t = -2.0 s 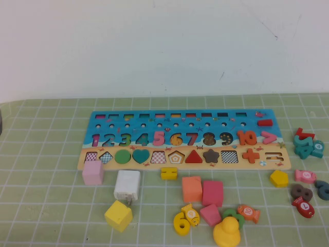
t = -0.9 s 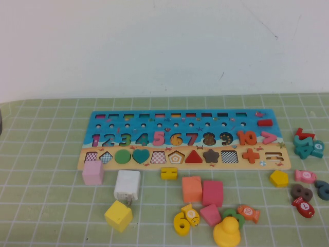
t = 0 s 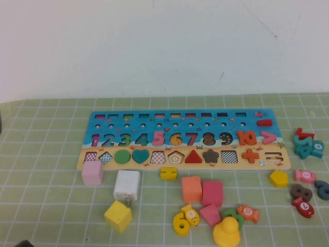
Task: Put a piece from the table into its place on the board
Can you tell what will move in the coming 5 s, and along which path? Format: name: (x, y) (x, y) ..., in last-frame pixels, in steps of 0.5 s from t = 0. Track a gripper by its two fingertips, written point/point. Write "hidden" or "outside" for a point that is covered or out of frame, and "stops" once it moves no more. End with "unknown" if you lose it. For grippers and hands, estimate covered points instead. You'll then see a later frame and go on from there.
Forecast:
robot's left gripper: outside (36, 238)/(36, 238) (90, 197)/(90, 197) (156, 201)/(156, 202) (166, 209)/(176, 238) (177, 208)/(185, 235) (174, 219)/(180, 238) (162, 171)/(169, 189) (162, 121)/(169, 135) (176, 123)/(176, 138) (177, 126)/(175, 141)

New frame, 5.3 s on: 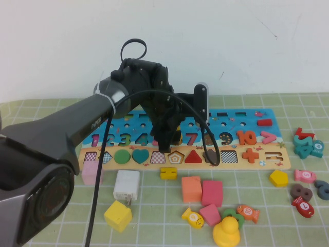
robot's left gripper: (175, 128)/(175, 142) (174, 128)/(175, 143) (180, 129)/(182, 148) (176, 116)/(178, 136) (181, 125)/(181, 125) (186, 135)/(186, 135) (182, 135)/(182, 135) (186, 119)/(186, 119) (181, 100)/(181, 100) (155, 98)/(155, 98) (101, 174)/(101, 174)

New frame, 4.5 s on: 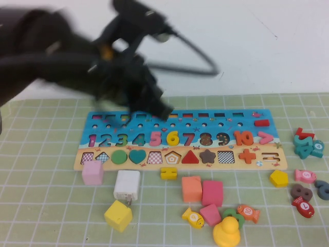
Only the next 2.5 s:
robot's left gripper: (155, 98)/(155, 98) (101, 174)/(101, 174) (15, 234)/(15, 234) (4, 239)/(4, 239) outside outside

